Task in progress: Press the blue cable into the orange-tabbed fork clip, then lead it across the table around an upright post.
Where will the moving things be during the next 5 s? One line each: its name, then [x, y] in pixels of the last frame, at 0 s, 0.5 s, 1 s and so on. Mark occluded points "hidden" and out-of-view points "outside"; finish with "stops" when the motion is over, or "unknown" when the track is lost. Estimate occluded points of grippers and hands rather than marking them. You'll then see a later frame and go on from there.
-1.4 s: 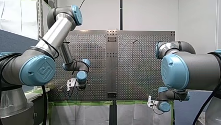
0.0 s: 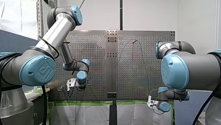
robot's right gripper: [156, 105] [156, 105] [156, 105] [156, 105] [156, 105] [156, 105] [156, 105] [156, 105] [155, 105] [154, 112] [154, 112]

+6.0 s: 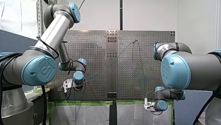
robot's left gripper: [79, 86] [81, 80] [80, 87] [80, 89] [80, 90] [80, 88] [80, 90] [78, 89] [79, 88] [79, 87] [79, 85]

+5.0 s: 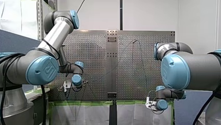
robot's left gripper: [79, 85] [77, 87] [76, 90] [76, 86] [78, 85] [82, 86] [84, 84] [85, 84] [84, 85] [86, 87] [87, 82]

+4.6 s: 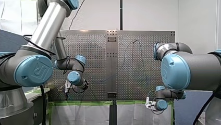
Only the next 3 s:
robot's left gripper: [86, 86] [86, 82] [90, 77] [96, 71] stops

